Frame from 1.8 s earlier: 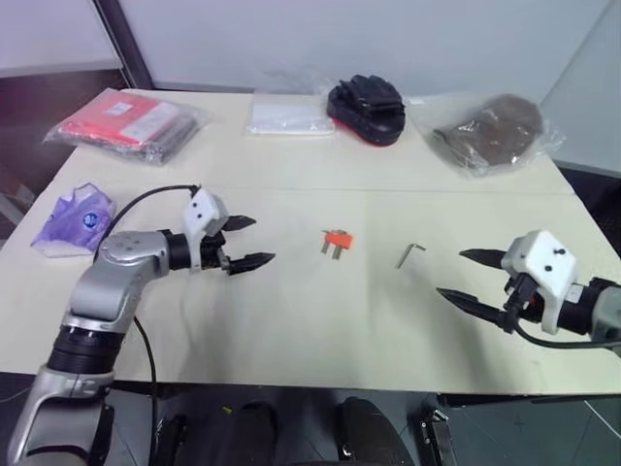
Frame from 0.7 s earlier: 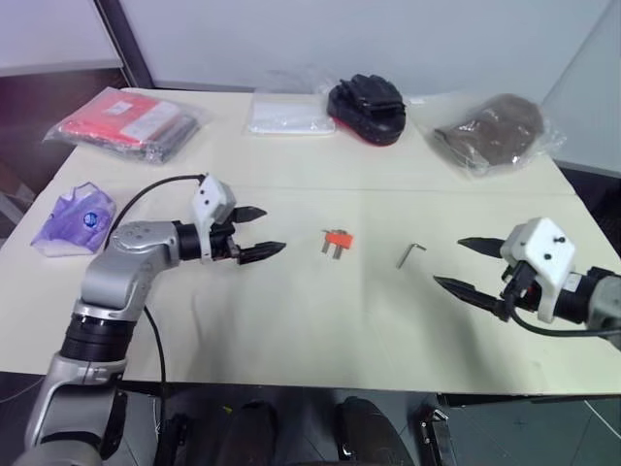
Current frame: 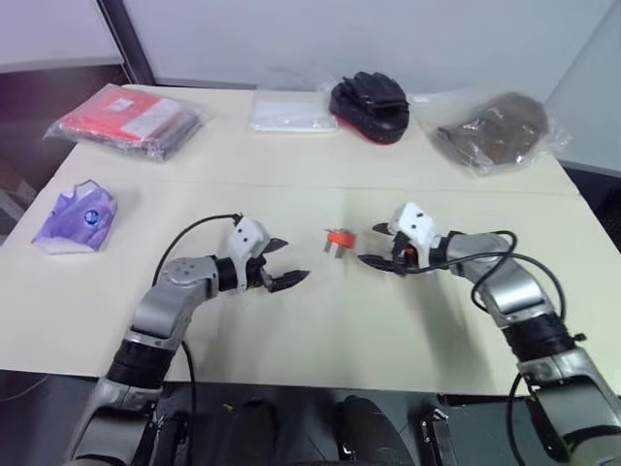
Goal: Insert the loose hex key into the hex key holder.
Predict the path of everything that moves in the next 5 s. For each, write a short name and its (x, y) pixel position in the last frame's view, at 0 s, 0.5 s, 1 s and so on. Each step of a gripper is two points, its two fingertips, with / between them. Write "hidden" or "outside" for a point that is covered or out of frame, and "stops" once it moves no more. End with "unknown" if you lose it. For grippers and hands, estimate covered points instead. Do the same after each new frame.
orange hex key holder: (337, 242) (337, 242) (333, 240) (330, 238) (345, 229) (343, 225) (333, 214) (329, 207) (333, 206) (336, 206) (338, 208)
left gripper: (310, 272)/(288, 243) (309, 272)/(285, 243) (309, 272)/(285, 243) (310, 272)/(284, 244) (316, 255)/(294, 227) (329, 231)/(311, 205) (339, 221)/(322, 195) (342, 219)/(326, 192) (344, 212)/(333, 198) (344, 209)/(336, 203) (346, 211)/(338, 205)
right gripper: (357, 256)/(372, 228) (344, 253)/(358, 227) (340, 249)/(350, 230) (335, 245)/(343, 232) (352, 237)/(357, 221) (352, 233)/(354, 214) (345, 223)/(345, 203) (343, 217)/(343, 195) (345, 215)/(346, 193) stops

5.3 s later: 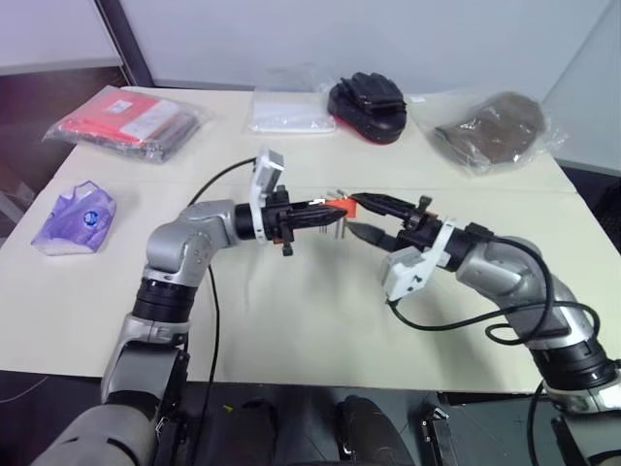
orange hex key holder: (340, 210) (334, 208) (333, 188) (333, 182) (329, 182) (325, 183) (321, 184) (328, 185) stops
silver hex key: hidden hidden (408, 253) (408, 253) (406, 252) (403, 249) (400, 246) (388, 239) (380, 267) (381, 268) (396, 213)
left gripper: (347, 212)/(340, 206) (343, 211)/(335, 205) (342, 191)/(334, 186) (342, 185)/(334, 181) (339, 186)/(330, 181) (334, 187)/(326, 182) (330, 188)/(322, 183) (336, 189)/(329, 184) (340, 191)/(332, 186) stops
right gripper: (345, 223)/(350, 196) (359, 235)/(365, 197) (377, 230)/(407, 209) (392, 227)/(432, 216) (398, 232)/(431, 228) (398, 238)/(417, 236) (398, 245)/(404, 244) (387, 245)/(392, 244) (374, 275)/(383, 270) (371, 275)/(382, 267) (388, 216)/(397, 211)

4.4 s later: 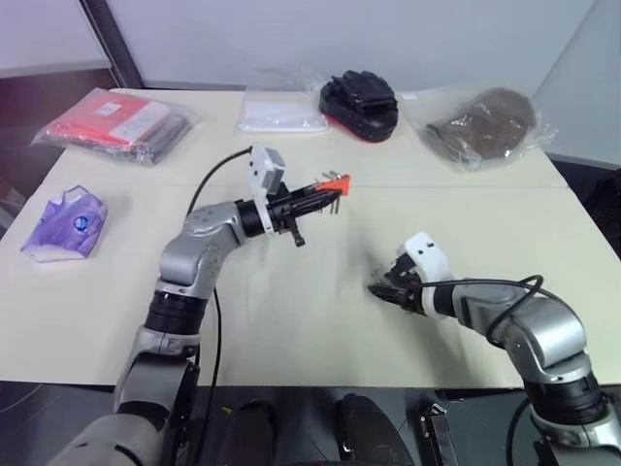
orange hex key holder: (333, 187) (332, 187) (331, 186) (333, 177) (339, 161) stops
silver hex key: (378, 280) (393, 224) (408, 168) (414, 110) (369, 104) (365, 105) (371, 109) (366, 101) (362, 104) stops
left gripper: (343, 192)/(334, 187) (341, 191)/(333, 186) (340, 190)/(332, 185) (343, 180)/(334, 176) (348, 165)/(340, 160) stops
right gripper: (368, 286)/(379, 279) (385, 227)/(394, 222) (401, 168)/(409, 165) (409, 106)/(415, 105) (365, 95)/(372, 93) (363, 93)/(370, 92) (369, 94)/(376, 93) (364, 87)/(371, 86) (359, 90)/(366, 89) stops

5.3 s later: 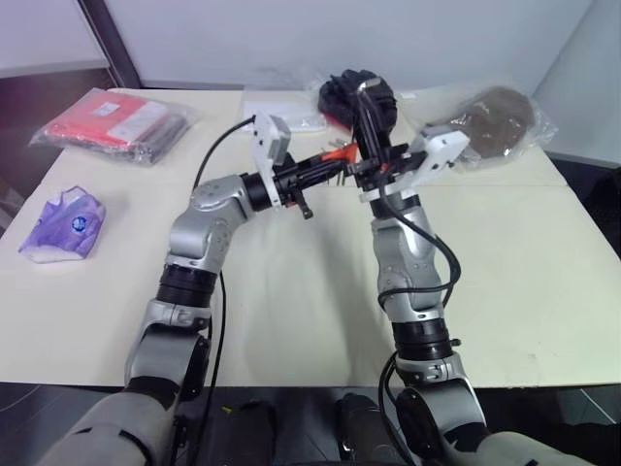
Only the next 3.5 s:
orange hex key holder: (340, 158) (339, 158) (340, 159) (340, 159) (340, 159) (340, 159) (345, 180) (356, 225)
silver hex key: (360, 105) (362, 106) (360, 109) (360, 109) (360, 111) (357, 130) (356, 178) (365, 227)
left gripper: (348, 162)/(341, 157) (347, 162)/(340, 157) (348, 163)/(341, 158) (348, 163)/(341, 158) (348, 163)/(341, 158) (349, 163)/(341, 158) (353, 183)/(345, 178) (363, 225)/(356, 222)
right gripper: (356, 92)/(363, 91) (359, 92)/(366, 91) (357, 95)/(364, 94) (356, 96)/(363, 95) (356, 98)/(363, 97) (349, 103)/(373, 100) (363, 146)/(411, 136) (400, 216)/(447, 200)

